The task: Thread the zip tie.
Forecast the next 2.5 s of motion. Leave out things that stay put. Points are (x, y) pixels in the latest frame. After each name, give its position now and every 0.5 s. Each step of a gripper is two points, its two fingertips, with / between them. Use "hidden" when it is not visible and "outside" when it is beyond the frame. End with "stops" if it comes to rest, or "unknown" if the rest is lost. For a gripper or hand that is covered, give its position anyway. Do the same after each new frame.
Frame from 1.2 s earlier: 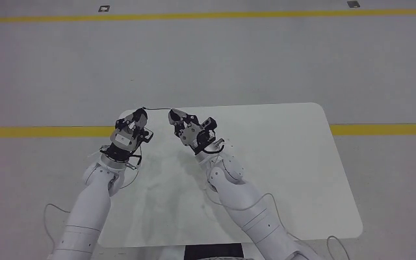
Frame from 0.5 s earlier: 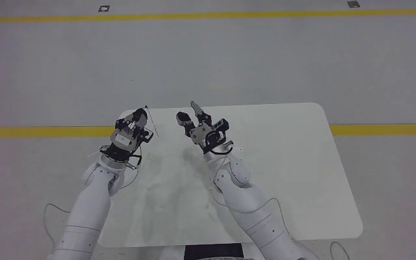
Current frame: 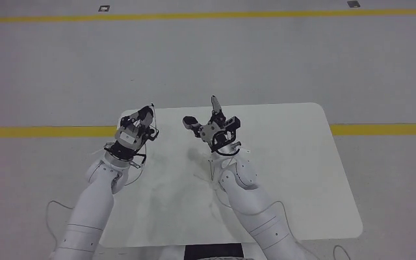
black zip tie: (155, 120) (165, 118) (174, 116) (180, 114) (177, 115) (176, 115)
robot's left gripper: (149, 108)/(149, 107) (167, 102)/(167, 102) (177, 101)/(176, 100) (177, 99)/(176, 99) (172, 100)/(172, 99) (172, 100)/(172, 99)
robot's right gripper: (216, 95)/(185, 118) (246, 92)/(214, 109) stops

